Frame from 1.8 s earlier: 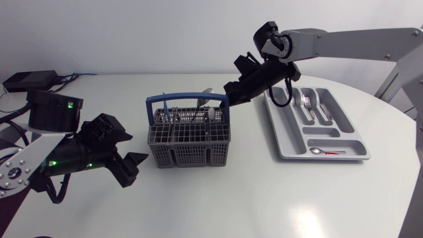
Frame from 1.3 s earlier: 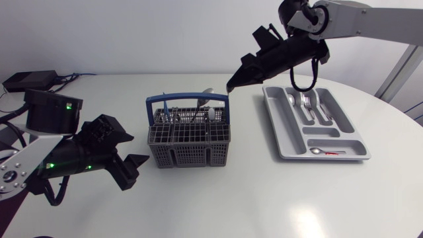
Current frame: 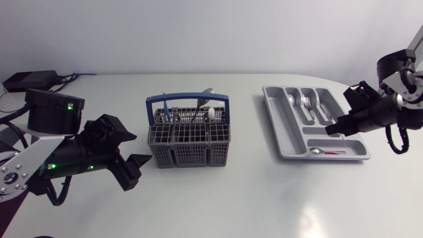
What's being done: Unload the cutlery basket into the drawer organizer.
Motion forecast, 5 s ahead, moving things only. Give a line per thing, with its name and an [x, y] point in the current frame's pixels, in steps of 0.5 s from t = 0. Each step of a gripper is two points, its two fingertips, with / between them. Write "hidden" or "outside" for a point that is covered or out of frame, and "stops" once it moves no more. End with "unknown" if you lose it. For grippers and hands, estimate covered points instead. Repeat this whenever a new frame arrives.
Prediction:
grey cutlery basket with blue handle: [189, 134] [189, 134] [189, 134] [189, 134] [190, 135] [192, 136] [195, 137] [196, 140] stops
small metal spoon: [341, 135] [336, 144] [331, 151] stops
pair of blue chopsticks: [167, 114] [167, 114] [167, 114] [167, 114] [168, 114] [173, 112] [178, 110] [191, 108] [216, 116] [221, 118] [221, 118]
large metal spoon: [202, 104] [202, 104] [202, 104] [202, 104] [203, 105] [207, 106] [210, 108] [210, 117] [201, 128] stops
light green plastic spoon: [211, 119] [211, 119] [211, 119] [211, 119] [212, 120] [215, 122] [219, 124] [219, 138] [203, 151] [199, 154] [199, 154]
robot's left gripper: [137, 141]/[155, 167] [137, 142]/[155, 167] [137, 142]/[155, 167] [137, 143]/[156, 167] [143, 153]/[157, 173] [156, 158]/[161, 165] [157, 155]/[160, 159] [156, 140]/[159, 143] [167, 118]/[170, 121] [159, 114]/[162, 117] [143, 116]/[147, 120]
robot's right gripper: [334, 132]/[335, 132] [331, 141]/[331, 141] [315, 154]/[322, 151] [290, 124]/[302, 119] [241, 109]/[250, 108] [220, 104]/[229, 105] [217, 111]/[222, 111] [220, 132]/[222, 132] [217, 158]/[218, 157] [234, 138]/[236, 137] [239, 114]/[244, 111]

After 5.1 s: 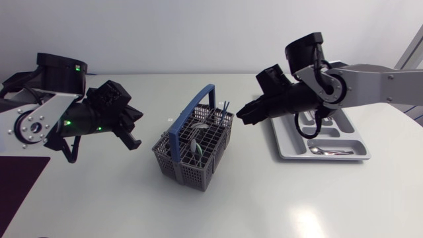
pair of blue chopsticks: [221, 118] [221, 118] [221, 118] [220, 120] [222, 114] [246, 99] [286, 97] [296, 116] [291, 123] [287, 125] [286, 127]
robot's left gripper: [143, 119]/[146, 123] [146, 138]/[149, 143] [147, 142]/[150, 147] [148, 142]/[151, 147] [149, 143]/[152, 148] [151, 143]/[154, 148] [153, 143]/[156, 149] [152, 143]/[155, 149] [151, 142]/[154, 148] [150, 144]/[153, 150] [149, 146]/[152, 152]
robot's right gripper: [236, 116]/[242, 113] [224, 108]/[231, 104] [224, 106]/[226, 105] [222, 103]/[222, 103] [227, 90]/[227, 90] [243, 70]/[243, 70] [300, 71]/[300, 71] [303, 90]/[303, 90] [295, 104]/[295, 104] [284, 102]/[284, 102] [283, 101]/[285, 101]

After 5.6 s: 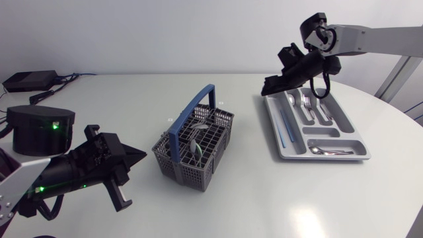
grey cutlery basket with blue handle: [194, 142] [198, 143] [202, 143] [211, 147] [216, 148] stops
large metal spoon: [199, 130] [201, 131] [204, 132] [206, 137] [206, 138] [206, 138] [206, 138] [206, 138] [207, 137] [208, 132] [210, 126]
robot's left gripper: [146, 159]/[149, 165] [152, 161]/[155, 167] [158, 160]/[160, 165] [170, 149]/[172, 154] [172, 135]/[174, 140] [151, 126]/[155, 131] [149, 135]/[152, 141] [150, 137]/[153, 143] [151, 139]/[154, 145] [152, 140]/[155, 146] [154, 144]/[157, 149]
robot's right gripper: [261, 96]/[275, 93] [235, 106]/[247, 103] [229, 114]/[238, 113] [242, 122]/[251, 121] [254, 124]/[264, 121] [259, 115]/[272, 106] [230, 133]/[242, 117] [209, 142]/[218, 126] [203, 141]/[208, 131] [205, 131]/[205, 130] [211, 123]/[211, 123]

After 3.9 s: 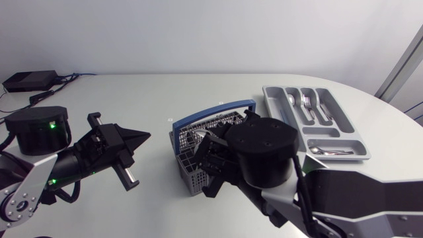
grey cutlery basket with blue handle: [216, 148] [216, 149] [216, 150] [216, 149] [217, 148] [217, 147] [217, 147] [217, 147] [219, 144] [220, 140] [216, 136]
large metal spoon: [206, 138] [208, 133] [210, 127] [213, 122] [221, 112] [228, 107] [228, 116] [227, 120] [231, 116] [241, 110] [271, 91]
light green plastic spoon: hidden hidden hidden [198, 157] [202, 156] [205, 155] [204, 155] [204, 155] [207, 153] [207, 148] [197, 140]
robot's left gripper: [151, 139]/[154, 145] [152, 140]/[155, 146] [154, 143]/[157, 149] [155, 145]/[158, 150] [157, 146]/[160, 152] [159, 147]/[162, 152] [159, 140]/[162, 147] [196, 165]/[199, 173] [207, 165]/[209, 171] [208, 160]/[210, 167] [191, 147]/[194, 153]
robot's right gripper: [204, 141]/[210, 129] [204, 132]/[205, 131] [209, 125]/[209, 125] [216, 109]/[216, 109] [224, 98]/[224, 98] [234, 91]/[234, 91] [234, 99]/[234, 99] [234, 108]/[234, 108] [237, 104]/[237, 104] [249, 94]/[249, 94] [284, 77]/[284, 77]

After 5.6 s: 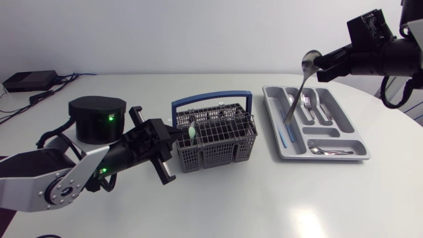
large metal spoon: [303, 82] [313, 85] [310, 86] [303, 95] [299, 102] [301, 109] [301, 109] [301, 109] hidden [301, 109] hidden
robot's left gripper: [183, 137]/[185, 142] [175, 138]/[178, 144] [172, 138]/[175, 144] [172, 140]/[175, 146] [171, 141]/[174, 147] [170, 140]/[173, 147] [170, 141]/[173, 148] [170, 143]/[173, 149] [169, 144]/[172, 151] [169, 143]/[172, 150] [180, 141]/[183, 147]
robot's right gripper: [313, 64]/[313, 64] [319, 68]/[319, 68] [315, 69]/[315, 69] [307, 81]/[307, 81] [299, 90]/[299, 90] [293, 103]/[298, 101] [284, 93]/[298, 86] [253, 117]/[266, 107] [244, 127]/[257, 117] [245, 117]/[260, 105] [234, 124]/[249, 109]

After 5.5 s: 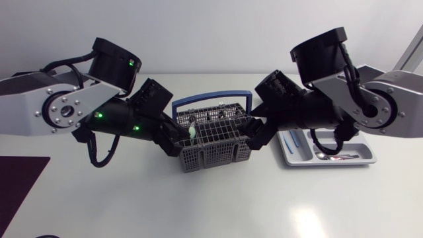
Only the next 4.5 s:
light green plastic spoon: [192, 136] [192, 136] [192, 136] [191, 137] [189, 138] [188, 135] [190, 129] [195, 123] [200, 117] [212, 141]
robot's left gripper: [187, 139]/[190, 143] [186, 137]/[194, 142] [184, 135]/[193, 141] [188, 133]/[198, 138] [191, 138]/[197, 140] [191, 131]/[195, 133] [189, 123]/[193, 126] [188, 118]/[193, 120] [197, 114]/[201, 117] [206, 139]/[207, 144]
robot's right gripper: [237, 130]/[251, 116] [237, 130]/[251, 115] [237, 132]/[252, 117] [234, 137]/[248, 121] [232, 140]/[246, 124] [232, 141]/[246, 125] [230, 141]/[244, 125] [229, 142]/[242, 126] [226, 137]/[239, 120] [224, 148]/[234, 127]

